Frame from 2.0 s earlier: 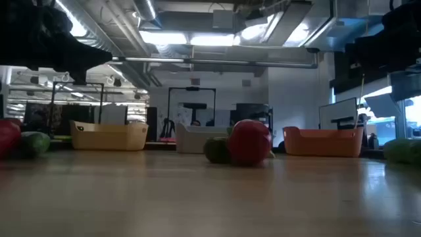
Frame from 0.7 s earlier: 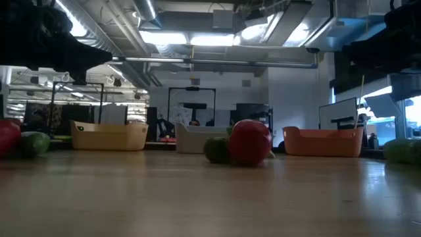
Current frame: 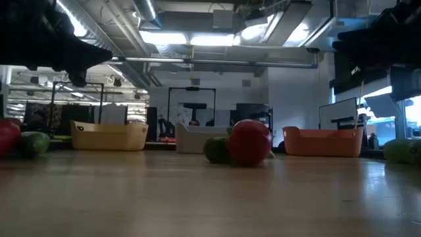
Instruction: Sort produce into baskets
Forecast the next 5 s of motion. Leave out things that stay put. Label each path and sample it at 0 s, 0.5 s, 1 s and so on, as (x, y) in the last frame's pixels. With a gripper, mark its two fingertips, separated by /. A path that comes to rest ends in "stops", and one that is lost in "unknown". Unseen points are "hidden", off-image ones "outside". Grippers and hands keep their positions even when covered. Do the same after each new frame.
light green zucchini: (244, 149) (244, 149) (244, 149) (244, 149) (244, 149) (244, 149) (244, 149) (243, 147) (240, 134) (261, 100) (301, 99)
robot's left gripper: (111, 56)/(111, 56) (113, 53)/(113, 53) (113, 46)/(113, 46) (112, 43)/(112, 42) (111, 36)/(111, 35) (112, 37)/(111, 36) (112, 37)/(111, 37) (112, 37)/(112, 37) stops
robot's right gripper: (338, 38)/(333, 45) (333, 40)/(330, 47) (325, 49)/(324, 56) (303, 47)/(303, 53) (274, 49)/(274, 56) (242, 89)/(248, 97) (238, 129)/(244, 133) (241, 152)/(247, 154) (242, 142)/(244, 143) (264, 103)/(268, 102) (303, 101)/(307, 99)

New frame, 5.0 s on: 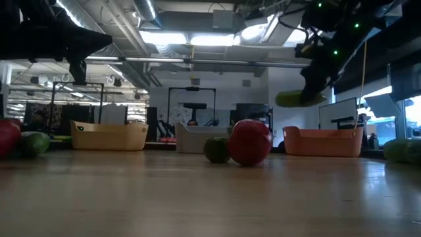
light green zucchini: (301, 99) (309, 115) (313, 134) hidden hidden hidden hidden hidden hidden hidden hidden
robot's right gripper: (303, 101)/(307, 99) (310, 117)/(314, 115) (309, 140)/(314, 137) (307, 139)/(316, 134) (277, 99)/(284, 102) (252, 67)/(255, 75) (249, 50)/(249, 66) (262, 62)/(251, 82) (257, 114)/(251, 120) (244, 139)/(245, 138) (244, 139)/(245, 138)

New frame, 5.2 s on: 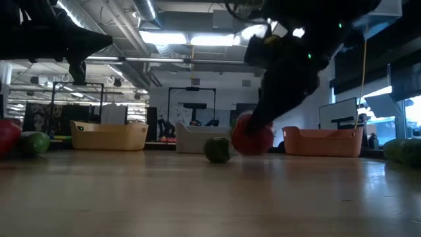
round red fruit: (252, 133) (239, 99) (235, 111) (230, 122) (228, 127) (228, 131) (228, 138) stops
robot's left gripper: (112, 41)/(112, 41) (112, 41)/(112, 41) (112, 43)/(112, 42) (113, 44)/(112, 44) (113, 44)/(112, 43) (113, 45)/(113, 43) (115, 46)/(111, 33) (124, 43)/(120, 25) (165, 23)/(163, 4) (207, 56)/(209, 42) (214, 118)/(219, 115)
robot's right gripper: (246, 129)/(247, 129) (233, 95)/(237, 96) (225, 90)/(234, 92) (222, 113)/(232, 113) (224, 128)/(235, 127) (220, 124)/(234, 123) (219, 99)/(231, 105) (251, 46)/(254, 59) (289, 43)/(280, 65) (304, 40)/(290, 64) (304, 40)/(290, 65)

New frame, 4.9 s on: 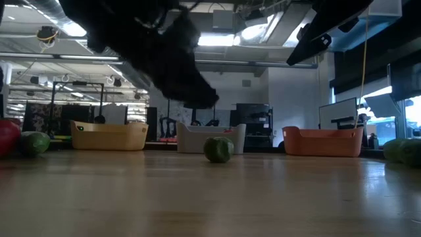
green lime: (218, 150) (218, 147) (218, 145) (177, 107) (140, 82) (121, 111) (116, 122) hidden hidden hidden hidden
robot's left gripper: (214, 108)/(218, 102) (217, 143)/(226, 141) (219, 142)/(224, 141) (187, 73)/(192, 71) (139, 74)/(147, 75) (114, 113)/(124, 115) (113, 120)/(126, 123) (136, 89)/(145, 86) (146, 73)/(147, 61) (105, 90)/(89, 83) (67, 125)/(39, 124)

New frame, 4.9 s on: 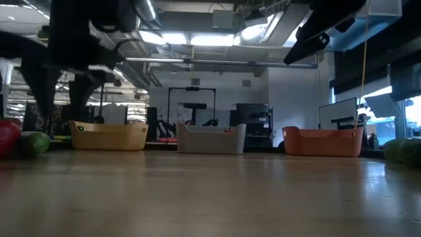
dark green cucumber: (26, 144) (24, 144) (18, 145) (38, 140) (122, 111) (187, 83) (244, 56) (257, 49) (282, 57) (303, 88) (314, 112)
robot's left gripper: (74, 120)/(47, 118) (57, 137)/(26, 137) (42, 145)/(16, 146) (61, 142)/(51, 142) (151, 91)/(146, 89) (231, 42)/(231, 37) (256, 5)/outside (254, 11)/outside (205, 67)/(205, 54) (216, 89)/(217, 79) (217, 90)/(218, 80)
robot's right gripper: (298, 41)/(286, 63) (298, 41)/(287, 64) (298, 41)/(287, 64) (298, 41)/(287, 63) (294, 33)/(282, 58) (275, 39)/(269, 65) (246, 47)/(245, 71) (246, 52)/(246, 60) (274, 63)/(276, 65) (306, 96)/(309, 93) (314, 118)/(319, 115)

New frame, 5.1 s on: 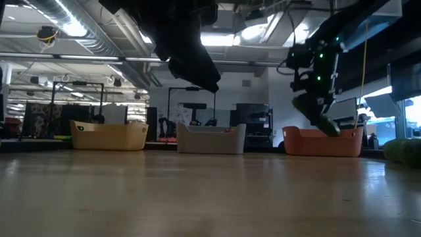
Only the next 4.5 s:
dark green cucumber: (316, 117) (318, 128) hidden hidden hidden hidden hidden hidden hidden hidden
light green round fruit: (398, 150) (398, 150) (398, 150) (398, 150) (398, 150) (398, 150) (391, 148) (354, 136) (316, 117) (269, 72)
robot's left gripper: (217, 90)/(218, 80) (217, 90)/(218, 80) (217, 90)/(218, 80) (217, 90)/(218, 80) (216, 87)/(216, 76) (215, 85)/(214, 74) (219, 82)/(218, 70) (222, 79)/(222, 66) (216, 76)/(213, 67) (227, 74)/(229, 63)
robot's right gripper: (315, 123)/(320, 120) (318, 133)/(325, 128) (319, 110)/(326, 108) (343, 93)/(344, 95) (365, 95)/(358, 97) outside/(409, 131) outside (410, 146)/(403, 146) (311, 112)/(310, 118) (266, 62)/(264, 75)

